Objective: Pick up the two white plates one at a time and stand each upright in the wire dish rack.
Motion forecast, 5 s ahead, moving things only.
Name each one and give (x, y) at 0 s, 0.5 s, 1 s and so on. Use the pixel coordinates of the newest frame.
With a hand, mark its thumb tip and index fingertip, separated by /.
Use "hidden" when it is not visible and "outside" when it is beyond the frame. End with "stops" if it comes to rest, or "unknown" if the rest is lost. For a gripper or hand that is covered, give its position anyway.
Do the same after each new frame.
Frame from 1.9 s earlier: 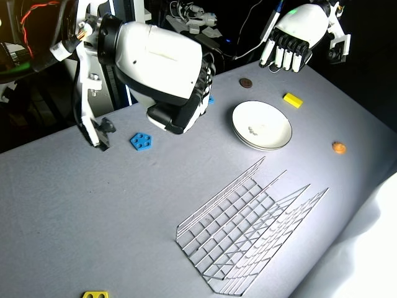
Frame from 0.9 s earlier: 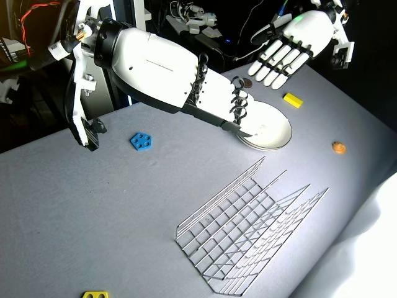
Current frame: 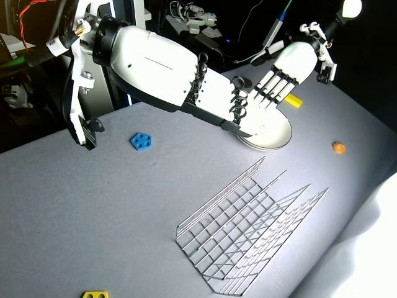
white plate with dark rim: (262, 125) (262, 125) (262, 125) (262, 125) (262, 125) (261, 125) (258, 128) (257, 128) (255, 129) stops
left robot hand: (184, 95)/(256, 107) (185, 94)/(257, 106) (202, 107)/(251, 114) (214, 105)/(258, 111) (223, 104)/(264, 109) (223, 107)/(264, 111) (221, 112)/(263, 114) (225, 119)/(266, 117) (228, 126)/(269, 120) (232, 129)/(268, 122) (235, 130)/(264, 125)
right robot hand: (252, 63)/(247, 104) (252, 69)/(249, 108) (257, 75)/(257, 112) (259, 77)/(260, 115) (261, 78)/(262, 117) (258, 80)/(261, 118) (249, 87)/(254, 123) (246, 88)/(253, 125) (244, 89)/(252, 128) stops

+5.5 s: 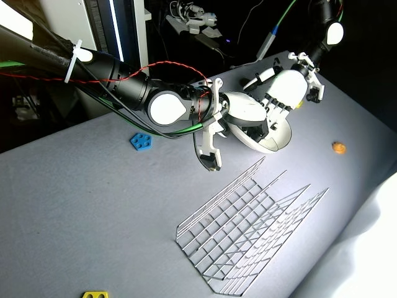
white plate with dark rim: (252, 129) (253, 129) (258, 125) (264, 120) (278, 112) (282, 119) (291, 139) (290, 159) (281, 182) (277, 198) (268, 211)
left robot hand: (238, 132)/(261, 127) (242, 132)/(262, 127) (250, 124)/(270, 122) (256, 116)/(278, 117) (270, 105)/(293, 111) (275, 110)/(300, 117) (281, 127)/(307, 136) (283, 145)/(307, 155) (279, 166)/(300, 176) (278, 176)/(296, 190) (272, 187)/(286, 202)
right robot hand: (244, 89)/(254, 128) (261, 82)/(272, 123) (269, 66)/(282, 107) (278, 65)/(295, 105) (287, 64)/(300, 106) (290, 64)/(302, 108) (287, 65)/(299, 109) (275, 67)/(287, 111) (263, 76)/(275, 115) (259, 80)/(266, 118) (259, 83)/(268, 121)

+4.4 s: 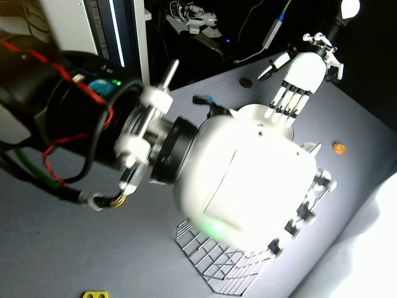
white plate with dark rim: (279, 195) (270, 210) (262, 216) (254, 223) (247, 229) (243, 235) (244, 238) stops
left robot hand: (280, 174)/(298, 187) (273, 186)/(287, 201) (266, 191)/(280, 207) (260, 197)/(272, 213) (253, 203)/(264, 220) (248, 210)/(258, 227) (250, 212)/(260, 230) (251, 209)/(262, 231) (251, 202)/(267, 231) (253, 194)/(278, 231) (264, 180)/(301, 222)
right robot hand: (259, 79)/(266, 118) (259, 83)/(268, 120) (260, 84)/(269, 121) (261, 85)/(271, 122) (262, 86)/(272, 123) (263, 87)/(274, 124) stops

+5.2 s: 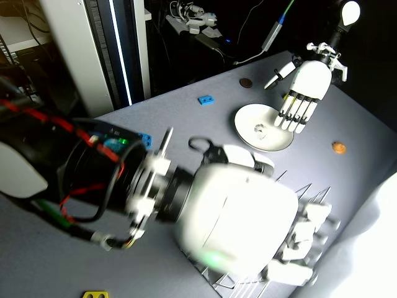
white plate with dark rim: (264, 127) hidden (273, 127) (275, 127) (276, 127) (276, 127) (276, 127) (273, 129) (270, 129) (266, 123) (270, 110)
left robot hand: (270, 173)/(313, 216) (283, 115)/(333, 131) (277, 101)/(318, 100) (263, 107)/(305, 102) (263, 117)/(304, 110) (262, 127)/(302, 118) (263, 131)/(289, 126) (260, 133)/(280, 127) (256, 133)/(275, 129) (255, 124)/(274, 123) (259, 107)/(279, 110)
right robot hand: (265, 88)/(277, 125) (263, 88)/(274, 126) (262, 87)/(274, 127) (261, 88)/(274, 127) (261, 88)/(274, 127) (261, 88)/(274, 127) (261, 88)/(274, 127) (259, 87)/(273, 126) (271, 85)/(288, 127) (275, 79)/(295, 121) (276, 80)/(295, 122)

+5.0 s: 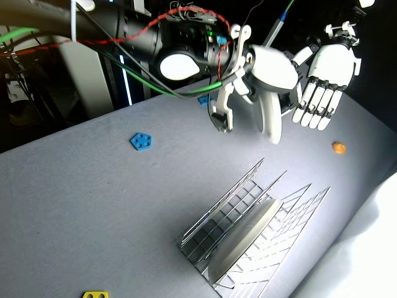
white plate with dark rim: (270, 110) (278, 107) (287, 103) (286, 109) (284, 117) (281, 124) (281, 125) (285, 120) (289, 116) (286, 121) (273, 140)
left robot hand: (259, 107)/(279, 110) (269, 100)/(288, 104) (278, 93)/(297, 97) (278, 97)/(297, 103) (276, 103)/(295, 110) (273, 109)/(294, 117) (273, 110)/(294, 118) (277, 105)/(298, 112) (282, 100)/(302, 107) (279, 104)/(299, 112) (266, 123)/(288, 133)
right robot hand: (276, 80)/(295, 122) (276, 80)/(295, 124) (277, 81)/(295, 125) (276, 81)/(294, 125) (275, 81)/(292, 125) (273, 81)/(291, 125) (273, 81)/(289, 125) (271, 81)/(286, 124) (269, 81)/(284, 123) stops

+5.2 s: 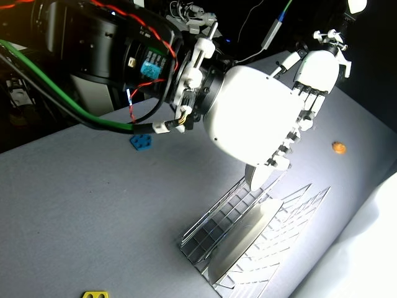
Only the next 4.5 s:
white plate with dark rim: (244, 241) (244, 241) (244, 241) (245, 242) (247, 245) (251, 248) (252, 250) (252, 253) stops
white plate with dark rim: (268, 148) (264, 163) (262, 174) (261, 179) (257, 185) (252, 190) stops
left robot hand: (261, 130)/(283, 141) (259, 145)/(280, 156) (257, 156)/(278, 167) (256, 162)/(276, 173) (253, 168)/(273, 180) (248, 173)/(268, 186) (247, 174)/(269, 187) (247, 168)/(285, 190) (248, 158)/(304, 191) (253, 141)/(319, 177)

